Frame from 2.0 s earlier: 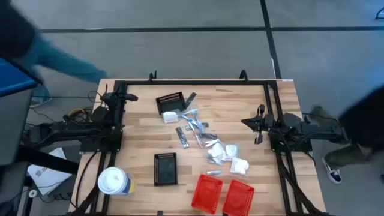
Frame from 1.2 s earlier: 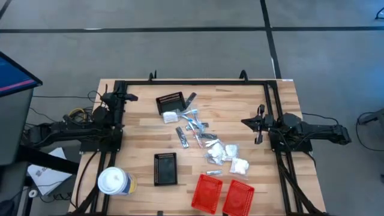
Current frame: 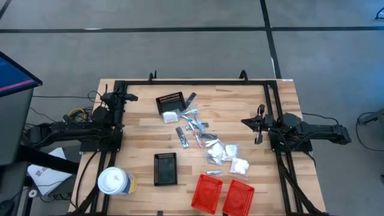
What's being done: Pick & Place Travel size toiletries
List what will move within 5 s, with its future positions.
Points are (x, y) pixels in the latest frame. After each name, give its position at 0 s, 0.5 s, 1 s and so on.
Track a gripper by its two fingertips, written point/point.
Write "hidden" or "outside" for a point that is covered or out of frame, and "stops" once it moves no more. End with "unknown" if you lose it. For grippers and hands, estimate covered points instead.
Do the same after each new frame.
robot's left gripper: (123, 81)/(123, 81) (123, 81)/(123, 81) (123, 81)/(123, 81) (123, 81)/(123, 81) (123, 81)/(123, 81) (123, 81)/(123, 81) (123, 81)/(123, 81) (133, 81)/(133, 81) (132, 82)/(132, 82) (136, 92)/(136, 92) (133, 99)/(133, 99)
robot's right gripper: (241, 120)/(241, 120) (241, 120)/(241, 120) (241, 120)/(241, 120) (241, 120)/(241, 120) (241, 120)/(241, 120) (241, 120)/(241, 120) (241, 120)/(241, 120) (241, 120)/(241, 120) (242, 119)/(242, 119) (259, 107)/(259, 107) (272, 95)/(272, 95)

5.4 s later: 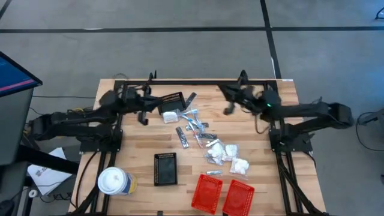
bag of white cotton swabs: (171, 117) (171, 117) (171, 117) (171, 119) (173, 124) (174, 129) (175, 132) stops
black plastic basket: (171, 103) (171, 103) (171, 103) (171, 103) (171, 103) (171, 103) (171, 103) (168, 101) (166, 99) (165, 98) (164, 97)
robot's left gripper: (167, 100)/(167, 100) (165, 87)/(165, 87) (168, 103)/(168, 103) (168, 119)/(168, 119) (170, 113)/(170, 113) (171, 108)/(174, 115) (168, 109)/(171, 115) (167, 108)/(167, 109) (164, 109)/(165, 110) (162, 102)/(163, 104) (178, 110)/(179, 112)
robot's right gripper: (216, 82)/(216, 82) (210, 85)/(210, 85) stops

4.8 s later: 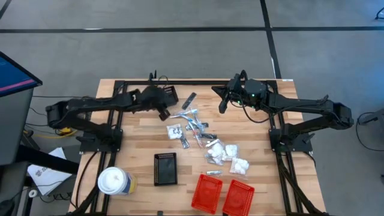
robot's left gripper: (169, 101)/(171, 104) (183, 118)/(183, 118) (188, 114)/(189, 119) (187, 111)/(189, 119) (186, 109)/(188, 116) (186, 109)/(188, 116) (187, 108)/(189, 116) (188, 108)/(189, 116) (184, 109)/(185, 117) (186, 112)/(187, 119) (187, 113)/(188, 114)
robot's right gripper: (212, 87)/(212, 87) (211, 88)/(211, 88) (211, 90)/(211, 90) (211, 89)/(211, 89) (211, 89)/(211, 89) (211, 89)/(211, 89) (211, 89)/(211, 89) (210, 90)/(210, 90) (208, 93)/(208, 93) stops

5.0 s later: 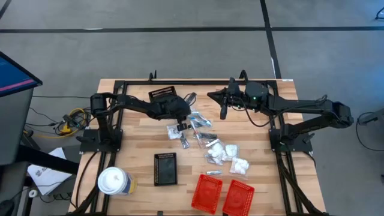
wrapped light blue toothbrush: (186, 115) (187, 113) (186, 117) (185, 119) (185, 119) (185, 119) (185, 119) (185, 119) (185, 120) (192, 124) (194, 125)
wrapped blue and white toothbrush: (196, 120) (197, 119) (196, 123) (195, 127) (195, 127) (195, 127) (195, 127) (195, 127) (195, 127) (199, 128) (200, 128)
robot's left gripper: (187, 113)/(188, 114) (187, 112)/(187, 112) (185, 116)/(185, 116) (186, 118)/(186, 118) (186, 118)/(186, 118) (186, 118)/(186, 118) (186, 118)/(186, 118) (185, 118)/(185, 118) (185, 118)/(185, 118) (193, 120)/(193, 120) (194, 120)/(194, 123)
robot's right gripper: (207, 94)/(207, 94) (207, 94)/(207, 94) (207, 95)/(207, 95) (207, 95)/(207, 95) (203, 104)/(203, 104) (213, 92)/(213, 92) (211, 97)/(211, 97) stops

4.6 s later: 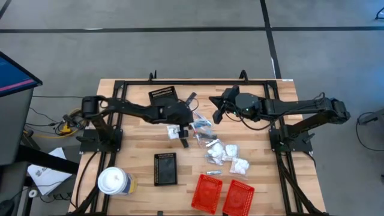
wrapped light blue toothbrush: (194, 125) (194, 125) (193, 126) (192, 126) (192, 126) (191, 126) (192, 125) (192, 124) (192, 124) (192, 125) (187, 112)
robot's left gripper: (193, 122)/(193, 122) (193, 120)/(194, 123) (194, 120)/(194, 124) (197, 127)/(196, 131) (195, 119)/(195, 123) (196, 119)/(196, 125) (195, 117)/(196, 125) (195, 120)/(196, 126) (195, 123)/(195, 127) (195, 123)/(195, 123) (194, 115)/(194, 115)

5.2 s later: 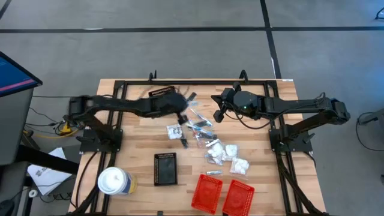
wrapped light blue toothbrush: (184, 106) (164, 95) (164, 99) stops
robot's left gripper: (185, 102)/(185, 102) (163, 94)/(163, 94) (167, 96)/(167, 96) (166, 89)/(171, 94) (180, 105)/(184, 113) (191, 128)/(191, 135) (201, 124)/(201, 132) (203, 122)/(203, 130) (202, 129)/(201, 137) (202, 128)/(201, 134) (195, 123)/(195, 133)
robot's right gripper: (211, 97)/(211, 97) (212, 98)/(212, 98) (212, 98)/(212, 98) (212, 98)/(212, 98) (212, 98)/(212, 98) (213, 97)/(213, 97) (219, 101)/(219, 101) stops

